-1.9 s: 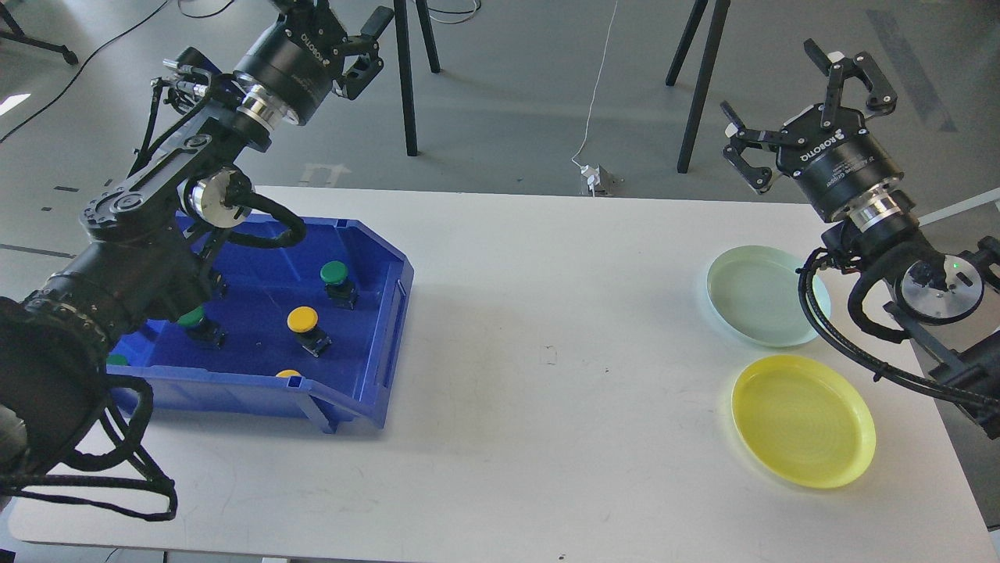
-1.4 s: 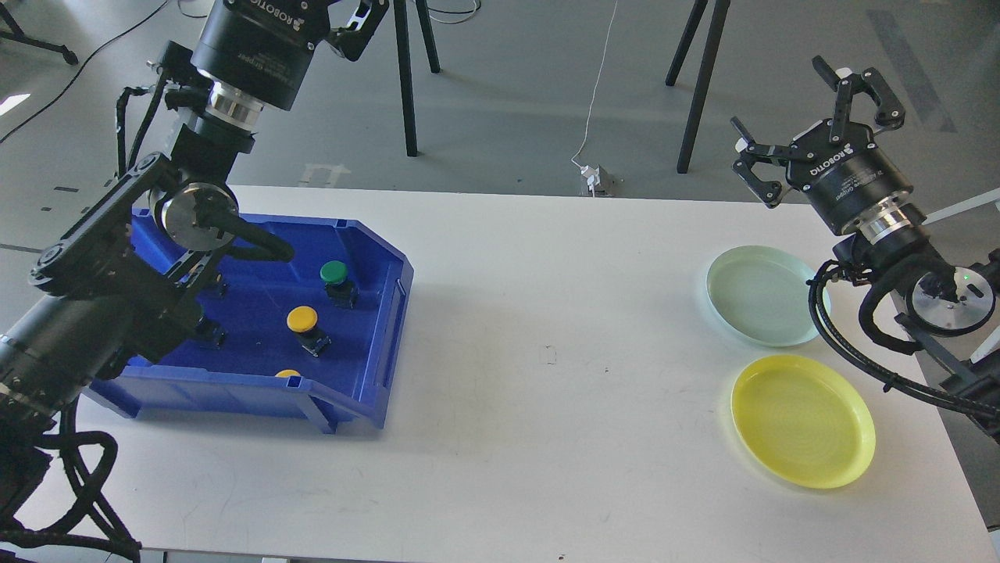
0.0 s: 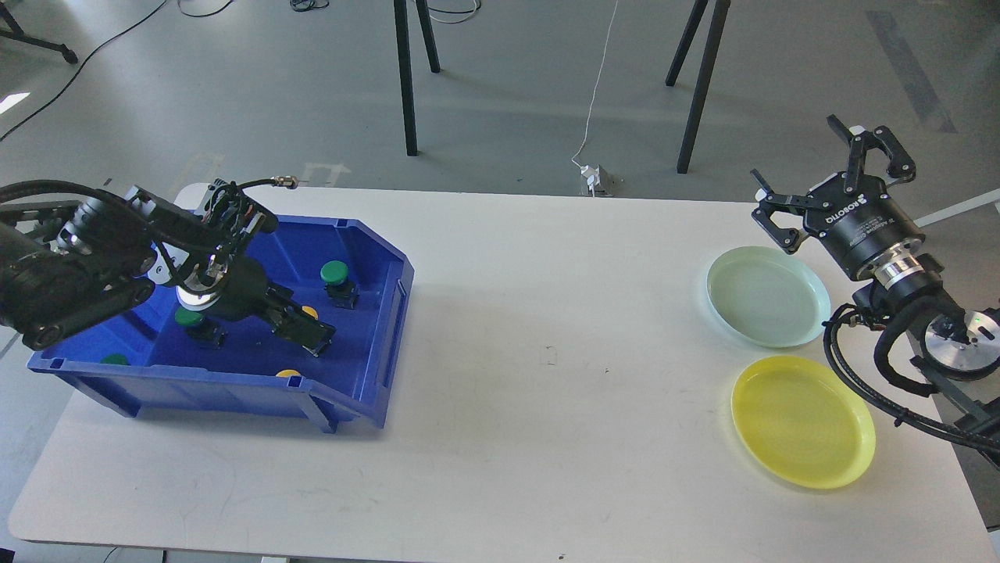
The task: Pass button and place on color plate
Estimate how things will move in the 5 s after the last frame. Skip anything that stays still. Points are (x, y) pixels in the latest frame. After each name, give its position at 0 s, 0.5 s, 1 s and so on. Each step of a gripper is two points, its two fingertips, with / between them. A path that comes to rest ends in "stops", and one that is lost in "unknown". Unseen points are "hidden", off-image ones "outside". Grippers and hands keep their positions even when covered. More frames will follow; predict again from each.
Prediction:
yellow push button: (309, 330) (309, 330) (309, 330) (309, 330) (309, 330) (306, 313) (274, 254) (376, 175) (520, 157) (561, 168) (561, 169)
robot's left gripper: (320, 330)/(278, 298) (316, 327)/(273, 297) (322, 328)/(285, 301) (315, 339)/(291, 323) (303, 331)/(288, 321) (301, 320)/(291, 313) (254, 248)/(244, 242) (342, 181)/(335, 185) (527, 144)/(524, 156) (540, 171)/(536, 183) (539, 171)/(536, 183)
robot's right gripper: (829, 117)/(758, 166) (829, 128)/(758, 176) (838, 132)/(767, 180) (840, 144)/(770, 191) (841, 149)/(772, 195) (842, 155)/(773, 201) (895, 143)/(816, 183) (914, 127)/(829, 167) (847, 93)/(775, 157) (670, 107)/(622, 177) (589, 112)/(560, 188)

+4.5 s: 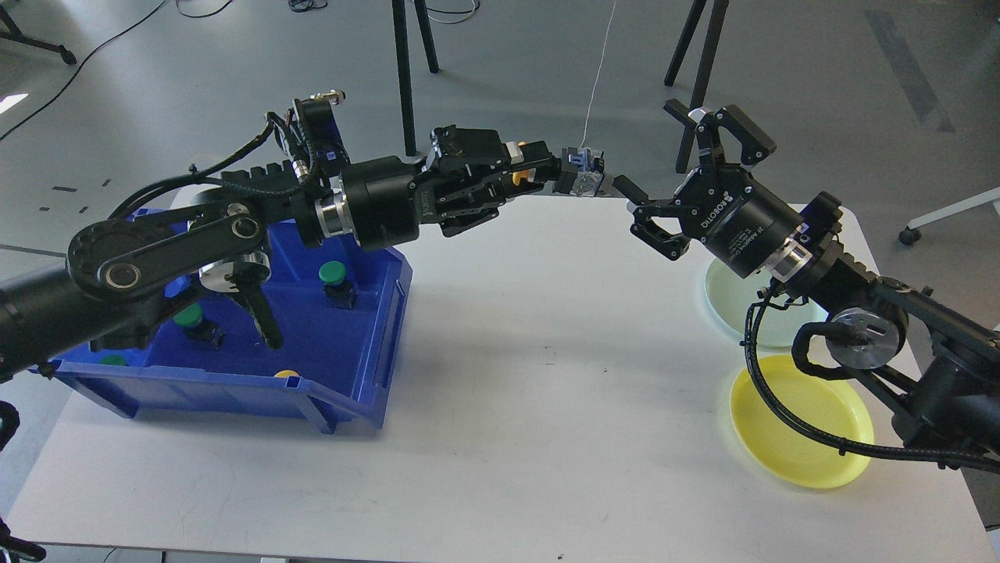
robot's right gripper: (663, 104)/(616, 175) (584, 116)/(557, 192) (575, 128)/(550, 205) (586, 114)/(557, 187) (571, 132)/(557, 171) (567, 139)/(557, 166) (576, 130)/(554, 191) (582, 136)/(561, 193) (561, 140)/(548, 175) (553, 150)/(552, 153) (552, 154)/(552, 154)

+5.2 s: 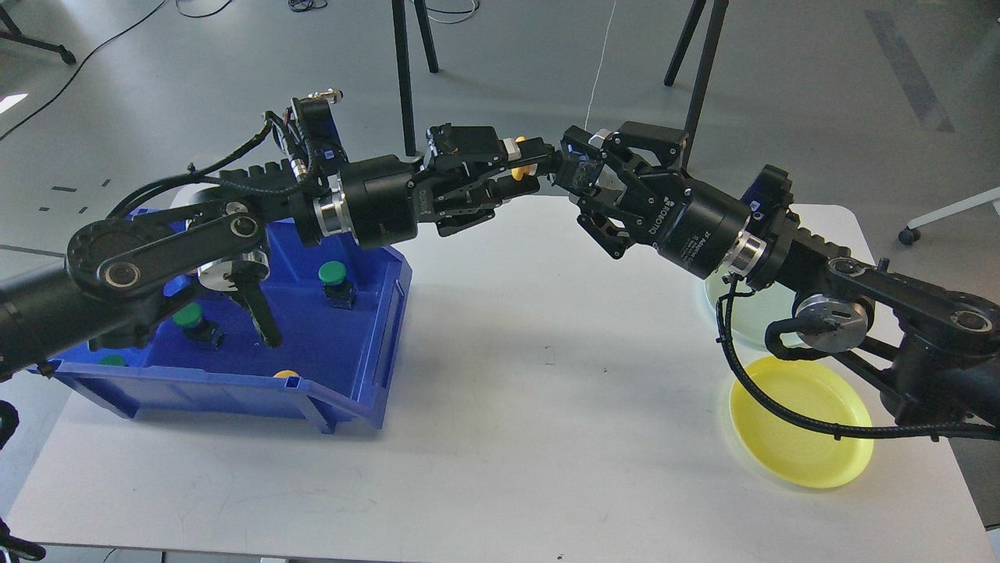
yellow push button: (558, 163) (683, 189) (773, 337) (793, 381) (809, 404) (805, 424) (802, 439) stops
robot's left gripper: (536, 159)/(527, 193) (532, 147)/(523, 186) (531, 147)/(522, 187) (531, 147)/(522, 187) (530, 147)/(522, 188) (530, 147)/(522, 188) (527, 142)/(518, 187) (355, 59)/(350, 113) (239, 205)/(190, 193) (222, 306)/(172, 285) (208, 320)/(156, 303)
robot's right gripper: (557, 152)/(557, 152) (668, 171)/(668, 172) (785, 329)/(785, 329) (786, 393)/(786, 393) (849, 397)/(850, 403) (853, 384)/(862, 431) (880, 291)/(875, 339) (986, 68)/(885, 132) (983, 63)/(878, 120) (978, 82)/(877, 137) (974, 90)/(875, 144)

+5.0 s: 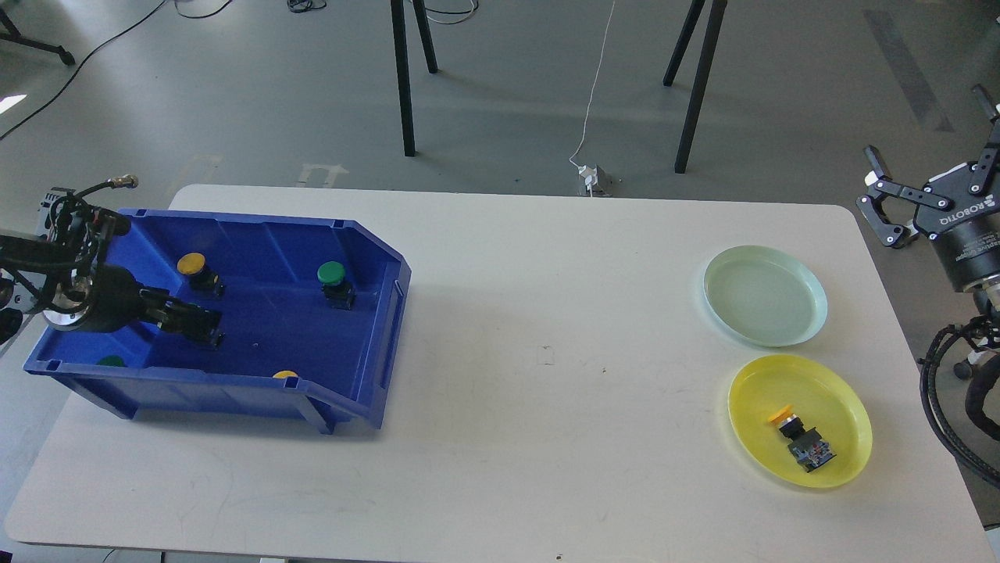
green push button: (198, 325) (198, 325) (198, 325) (198, 325) (198, 325) (212, 308) (227, 290) (317, 217) (470, 115) (490, 126) (488, 125)
robot's left gripper: (207, 319)/(156, 303) (203, 320)/(150, 306) (207, 326)/(155, 313) (205, 326)/(158, 315) (198, 328)/(167, 321) (193, 323)/(182, 320) (212, 297)/(202, 294) (284, 207)/(276, 206) (455, 116)/(452, 123) (473, 133)/(470, 141) (468, 131)/(465, 140)
robot's right gripper: (975, 90)/(875, 144) (972, 99)/(874, 152) (969, 108)/(872, 161) (967, 113)/(870, 165) (967, 118)/(871, 170) (966, 125)/(871, 176) (967, 125)/(872, 176) (962, 128)/(869, 179) (845, 121)/(781, 186) (648, 115)/(609, 181) (570, 100)/(541, 168)

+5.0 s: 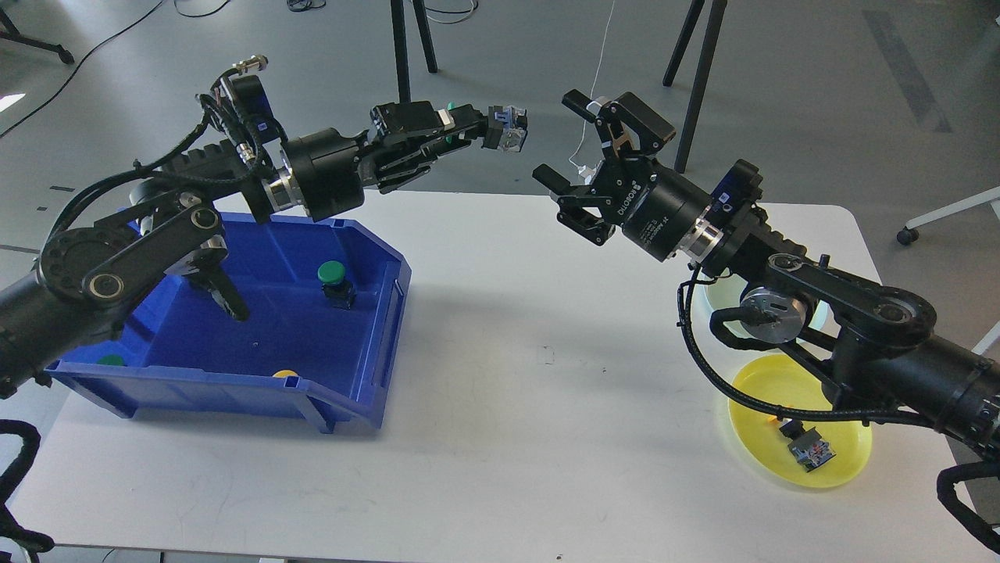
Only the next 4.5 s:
green push button: (487, 125) (484, 125) (483, 125) (482, 125) (480, 123) (520, 110) (746, 140) (803, 244) (779, 277) (767, 284)
robot's left gripper: (468, 131)/(465, 140) (465, 131)/(462, 139) (465, 131)/(461, 140) (463, 131)/(460, 140) (463, 127)/(457, 144) (455, 108)/(447, 145) (453, 105)/(446, 144) (454, 106)/(446, 144) (453, 106)/(446, 144) (402, 69)/(407, 120)
robot's right gripper: (569, 99)/(540, 168) (530, 96)/(505, 164) (507, 92)/(484, 158) (494, 98)/(481, 135) (492, 109)/(489, 117) (503, 108)/(501, 112) (776, 136)/(774, 139) (815, 248)/(810, 252) (814, 262)/(772, 301) (793, 164)/(741, 214)

